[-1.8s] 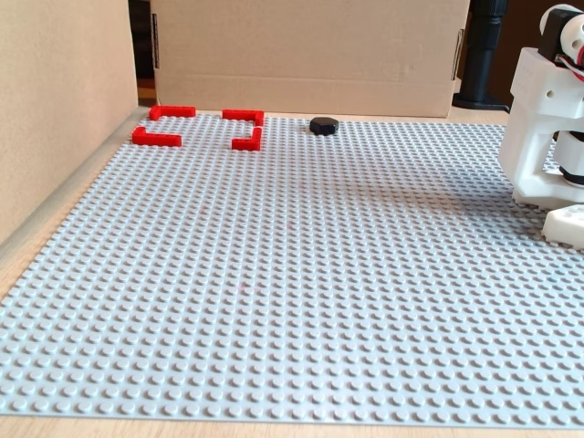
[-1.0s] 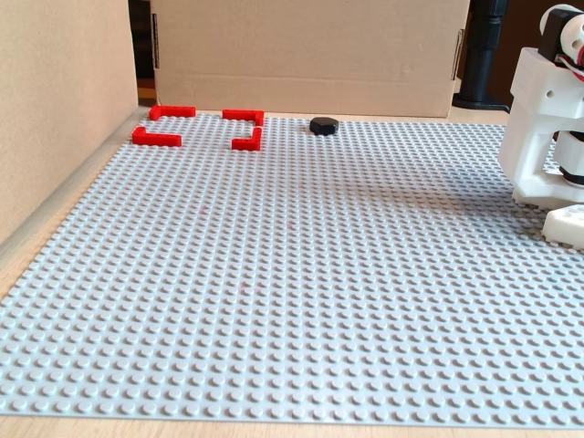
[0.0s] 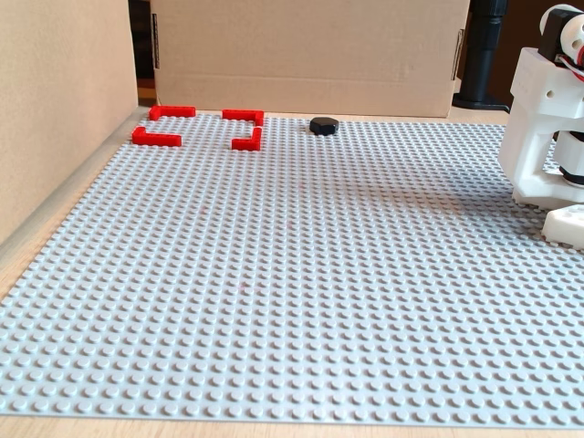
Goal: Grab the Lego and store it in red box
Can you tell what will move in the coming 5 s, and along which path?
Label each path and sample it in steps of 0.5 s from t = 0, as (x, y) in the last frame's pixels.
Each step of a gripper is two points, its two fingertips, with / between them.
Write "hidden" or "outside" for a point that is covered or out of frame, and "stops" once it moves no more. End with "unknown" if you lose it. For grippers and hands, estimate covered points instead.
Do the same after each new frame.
white gripper: outside outside outside outside outside outside outside outside (328, 50)/(344, 48) (325, 111)/(343, 105) (322, 137)/(341, 130)

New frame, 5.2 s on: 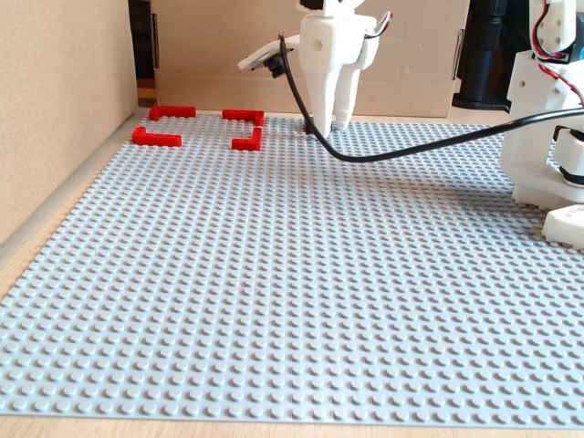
black Lego piece: (318, 126) (321, 121) (321, 120) (318, 120) (314, 121) (312, 121) (312, 121) (311, 122) (310, 122) (299, 82) (288, 41)
white gripper: (321, 138)/(341, 130) (311, 123)/(335, 113) (308, 122)/(333, 111) (309, 129)/(332, 119) (306, 118)/(322, 110) (299, 79)/(317, 72) (302, 106)/(322, 97) (303, 118)/(320, 109) (304, 130)/(318, 122) (293, 89)/(308, 83) (283, 49)/(297, 43)

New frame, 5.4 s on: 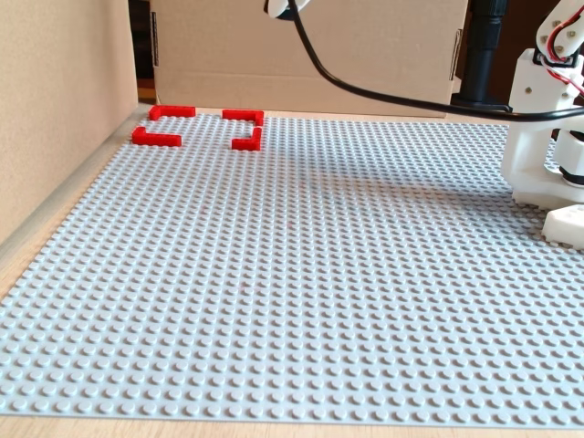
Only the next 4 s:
black Lego piece: (279, 8) (254, 47) (229, 85) (209, 116) stops
white gripper: (275, 16)/(288, 11) (249, 25)/(267, 21) (224, 34)/(245, 32) (203, 41)/(227, 40) outside outside outside outside outside

